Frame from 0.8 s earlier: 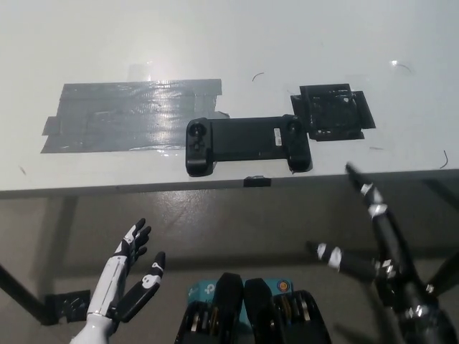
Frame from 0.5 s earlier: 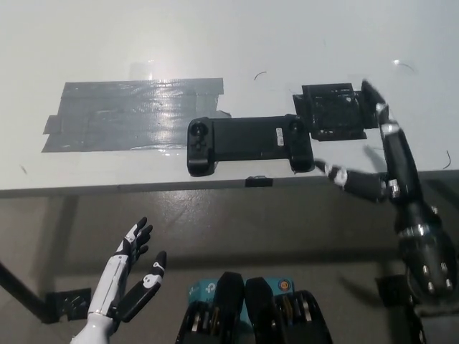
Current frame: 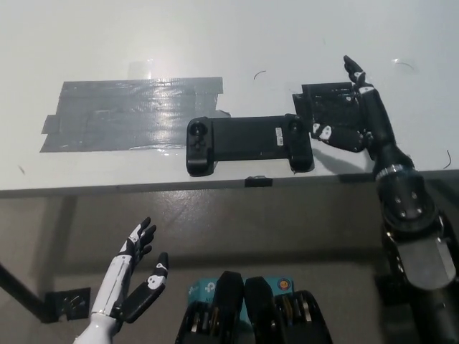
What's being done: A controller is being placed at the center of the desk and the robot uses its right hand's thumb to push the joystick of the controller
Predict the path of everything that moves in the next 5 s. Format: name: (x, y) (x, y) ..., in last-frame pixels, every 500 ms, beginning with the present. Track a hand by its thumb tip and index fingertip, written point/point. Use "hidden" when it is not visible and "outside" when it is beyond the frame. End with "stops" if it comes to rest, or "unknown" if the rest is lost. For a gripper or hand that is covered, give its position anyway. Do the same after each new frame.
left robot hand: (164, 253)/(148, 219) (165, 252)/(151, 216) (162, 248)/(153, 210) (162, 244)/(154, 206) (161, 241)/(155, 204) (162, 237)/(156, 200) (163, 234)/(156, 196) (161, 231)/(156, 193) (160, 228)/(156, 190) (164, 236)/(155, 197) (162, 253)/(152, 215)
right robot hand: (304, 127)/(346, 57) (298, 119)/(333, 61) (290, 118)/(327, 67) (288, 119)/(325, 72) (285, 131)/(323, 77) (289, 122)/(323, 74) (296, 111)/(325, 69) (298, 85)/(338, 39) (300, 74)/(365, 0) (299, 220)/(343, 140) (292, 280)/(322, 206)

